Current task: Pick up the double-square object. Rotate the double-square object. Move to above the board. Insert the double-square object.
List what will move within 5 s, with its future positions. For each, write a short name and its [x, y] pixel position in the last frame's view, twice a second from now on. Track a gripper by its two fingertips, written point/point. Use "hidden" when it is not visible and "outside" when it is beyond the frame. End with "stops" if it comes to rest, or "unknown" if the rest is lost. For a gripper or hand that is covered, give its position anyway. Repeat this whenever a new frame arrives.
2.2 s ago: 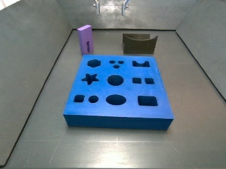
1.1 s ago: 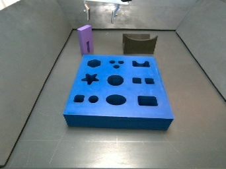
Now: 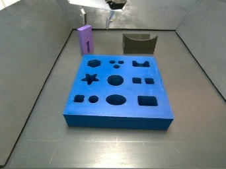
purple double-square peg: [86, 40] [86, 40] [86, 40] [86, 40] [85, 40] [85, 40] [85, 39] [86, 37] [87, 26] [88, 12] [87, 3]
gripper: [107, 29]/[87, 26] [103, 30]/[83, 26] [99, 32]/[78, 29] [97, 36]/[77, 32] [97, 38]/[76, 34] [91, 38]/[82, 36] [91, 37]/[82, 35] [92, 36]/[83, 34] [94, 23]/[85, 22] [95, 7]/[85, 6] outside

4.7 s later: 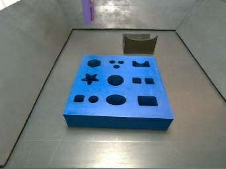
purple double-square peg: [88, 6] [87, 0] [87, 0] [87, 0] [87, 0] [87, 0] [87, 2] [88, 13] [89, 26] [90, 36] [91, 38]
gripper: [95, 1]/outside outside outside outside outside outside outside [90, 13]/[90, 10] [91, 26]/[92, 22] [92, 36]/[92, 32] [92, 38]/[93, 30]

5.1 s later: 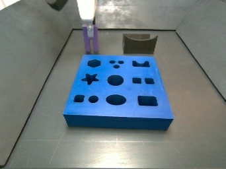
purple double-square peg: [91, 38] [91, 38] [91, 38] [91, 38] [91, 38] [91, 38] [91, 38] [91, 38] [92, 31] [93, 21] [94, 12]
gripper: [92, 36]/[93, 27] [91, 22]/[92, 14] [94, 22]/[87, 15] [98, 21]/[84, 15] [100, 20]/[81, 16] [102, 19]/[80, 17] [102, 22]/[79, 21] [102, 34]/[81, 33] [97, 38]/[88, 37] [100, 28]/[89, 28] [102, 14]/[89, 15]

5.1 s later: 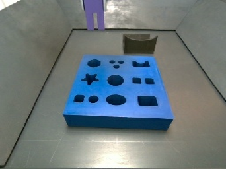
purple double-square peg: [94, 11] [95, 0] [95, 0] hidden hidden hidden [124, 0] [133, 4] [135, 22] [140, 40] [146, 55]
gripper: [102, 11]/[89, 11] outside outside outside outside outside outside outside [145, 24]/[126, 23] [149, 43]/[131, 42] [153, 58]/[137, 57]

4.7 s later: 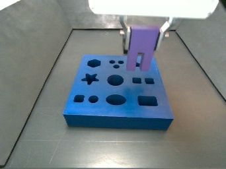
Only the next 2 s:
purple double-square peg: [143, 47] [148, 60] [148, 62] [149, 65] [145, 77]
gripper: [151, 50]/[134, 49] [156, 63]/[140, 62] [155, 65]/[140, 64] [156, 69]/[141, 68] [158, 80]/[132, 79]

